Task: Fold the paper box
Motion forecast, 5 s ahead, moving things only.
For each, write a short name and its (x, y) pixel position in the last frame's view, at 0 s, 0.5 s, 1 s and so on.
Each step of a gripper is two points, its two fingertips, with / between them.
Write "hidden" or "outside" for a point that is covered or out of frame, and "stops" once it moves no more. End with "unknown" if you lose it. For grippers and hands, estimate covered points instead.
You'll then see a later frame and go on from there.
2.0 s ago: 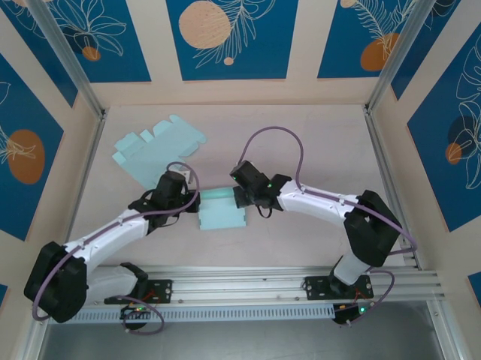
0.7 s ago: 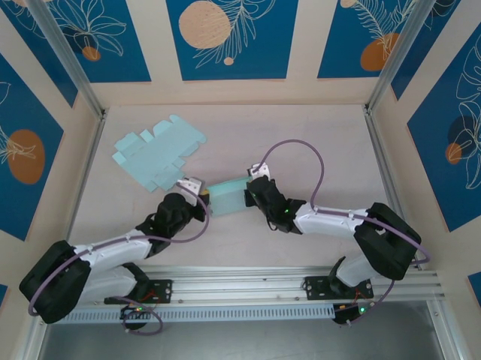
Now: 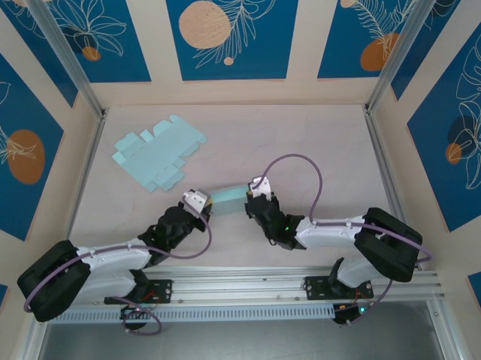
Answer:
folded light blue paper box: (231, 201) (235, 208) (236, 208) (236, 209) (235, 210) (234, 211) (233, 210) (232, 210) (231, 212) stops
robot's left gripper: (210, 199)/(210, 200) (211, 200)/(212, 201) (212, 201)/(212, 201) (212, 201)/(212, 201) (201, 201)/(217, 213) (193, 198)/(215, 207) (195, 196)/(214, 195) (204, 200)/(210, 198) stops
robot's right gripper: (252, 191)/(256, 189) (242, 200)/(263, 192) (253, 192)/(275, 194) (254, 201)/(272, 205) (251, 199)/(264, 203) (250, 199)/(263, 202) (250, 199)/(263, 203) (250, 200)/(263, 203) (249, 200)/(262, 203) (250, 204)/(268, 207) (251, 202)/(268, 206)

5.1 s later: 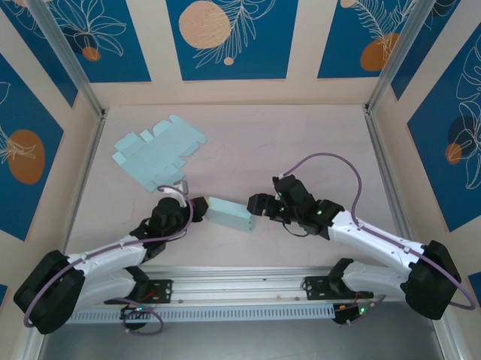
folded light blue paper box: (230, 214) (229, 214) (229, 213) (228, 218) (232, 218) (232, 218) (231, 219) (237, 209) (254, 175) (261, 160) (260, 160)
robot's left gripper: (206, 201)/(207, 201) (206, 201)/(207, 201) (205, 202)/(206, 202) (202, 209)/(204, 208) (206, 206)/(208, 205) (207, 204)/(209, 204) (205, 206)/(208, 205) (198, 209)/(203, 208) (184, 203)/(190, 201) (181, 198)/(186, 196) (162, 190)/(186, 184)
robot's right gripper: (250, 204)/(267, 208) (250, 211)/(259, 214) (249, 211)/(255, 213) (245, 216)/(256, 217) (245, 210)/(268, 208) (240, 217)/(258, 199) (238, 225)/(249, 207) (241, 218)/(246, 208) (261, 181)/(267, 173) (260, 174)/(270, 158) (246, 166)/(263, 157)

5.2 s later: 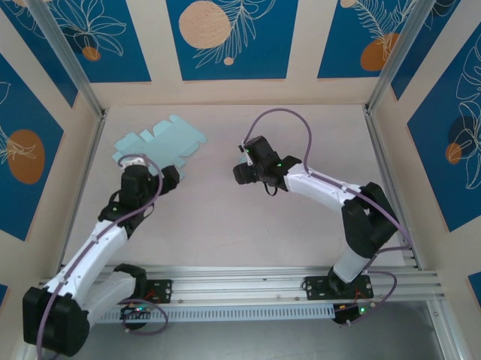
light blue cardboard box blank: (159, 153) (159, 153) (159, 153) (159, 153) (159, 153) (165, 151) (170, 150) (171, 150) (171, 151) (179, 150) (185, 150)
robot's left gripper: (147, 180)/(171, 170) (117, 186)/(134, 168) (114, 179)/(128, 160) (108, 159)/(118, 145) (115, 162)/(123, 150) (126, 156)/(127, 154) (130, 144)/(130, 144) (123, 144)/(134, 133) (127, 150)/(136, 139) (137, 155)/(142, 146) (147, 158)/(151, 151)
robot's right gripper: (239, 172)/(255, 166) (246, 183)/(261, 181) (260, 174)/(274, 174) (250, 171)/(269, 170) (248, 169)/(267, 167) (249, 168)/(269, 166) (249, 169)/(269, 167) (251, 167)/(271, 165) (252, 167)/(273, 164) stops

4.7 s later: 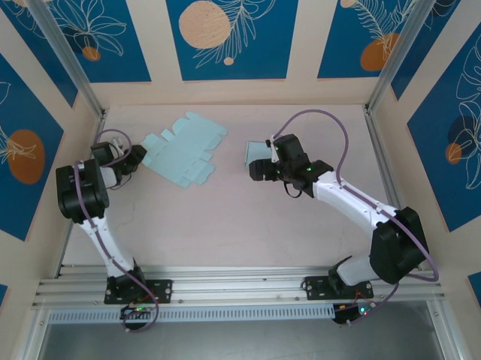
light blue cardboard box blank: (184, 150) (186, 150) (191, 151) (180, 115) (207, 137) (232, 161) (244, 179) (247, 175) (248, 168) (241, 170) (237, 170)
robot's left gripper: (144, 156)/(147, 150) (148, 160)/(153, 153) (156, 164)/(156, 164) (151, 114)/(152, 114) (167, 104)/(168, 104) (196, 145)/(196, 146) (209, 154)/(209, 155) (186, 128)/(195, 157) (184, 130)/(197, 151) (203, 127)/(204, 148) (211, 138)/(212, 147)
robot's right gripper: (254, 168)/(275, 165) (255, 167)/(276, 164) (256, 166)/(277, 163) (245, 170)/(262, 160) (231, 157)/(245, 136) (235, 159)/(248, 128) (223, 162)/(229, 141) (244, 148)/(245, 148) (262, 138)/(262, 137) (254, 140)/(254, 140) (253, 139)/(253, 138)

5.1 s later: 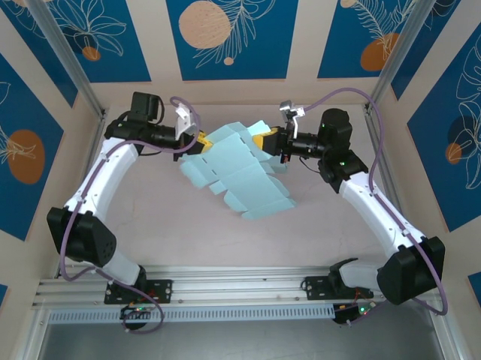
light blue cardboard box blank: (238, 169) (232, 175) (225, 187) (225, 189) (227, 189) (229, 188) stops
robot's left gripper: (212, 144)/(212, 144) (209, 137)/(209, 138) (213, 153)/(213, 153) (216, 168)/(217, 168) (222, 166)/(222, 167) (221, 160)/(221, 160) stops
robot's right gripper: (254, 138)/(254, 138) (258, 146)/(266, 142) (271, 153)/(288, 153) (277, 160)/(296, 163) (260, 163)/(274, 167) (244, 147)/(258, 151) (237, 157)/(249, 161) (236, 159)/(245, 162) (257, 169)/(268, 173) (259, 183)/(268, 186) (243, 178)/(252, 180)

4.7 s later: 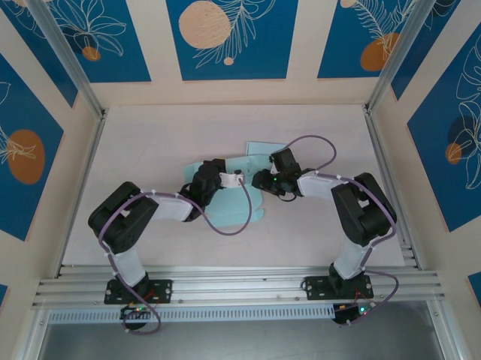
light blue cardboard box blank: (229, 191) (231, 192) (233, 193) (235, 195) stops
robot's left gripper: (224, 161)/(224, 161) (225, 162)/(225, 163) (228, 164)/(228, 164) (232, 165)/(232, 166) stops
robot's right gripper: (254, 183)/(263, 186) (241, 179)/(250, 180) (255, 183)/(265, 185) (293, 169)/(301, 173) (284, 169)/(290, 173) (277, 174)/(283, 177) (295, 168)/(300, 172) (269, 172)/(274, 175) (266, 179)/(271, 181) (260, 181)/(268, 182) (259, 181)/(269, 182)

